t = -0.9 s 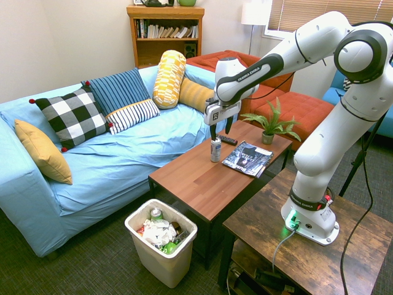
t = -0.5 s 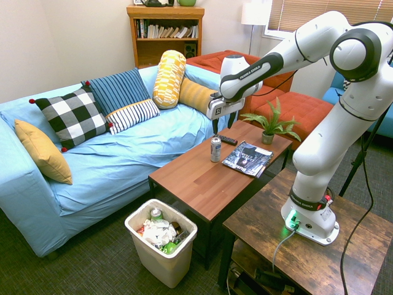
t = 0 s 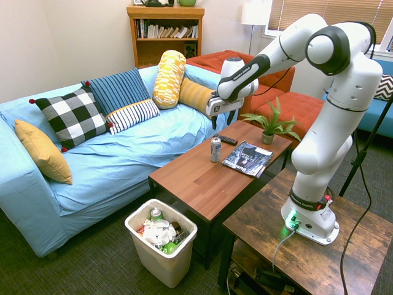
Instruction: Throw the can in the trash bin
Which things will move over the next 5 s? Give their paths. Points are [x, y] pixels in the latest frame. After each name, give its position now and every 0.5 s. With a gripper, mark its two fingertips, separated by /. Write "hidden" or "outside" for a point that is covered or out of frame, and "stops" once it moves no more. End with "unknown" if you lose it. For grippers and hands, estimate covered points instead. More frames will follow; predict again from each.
silver drink can: [216, 150] [216, 150] [216, 150] [216, 150] [216, 150] [215, 148] [202, 135] [187, 147] [170, 161] [158, 177] [156, 193]
robot gripper: [214, 130]/[228, 125] [210, 133]/[224, 129] [208, 140]/[222, 137] [208, 149]/[222, 145] [208, 150]/[221, 146] [211, 148]/[220, 143] [199, 136]/[208, 131] [183, 149]/[192, 143] [166, 164]/[174, 157] [155, 180]/[163, 172] [151, 191]/[160, 182]

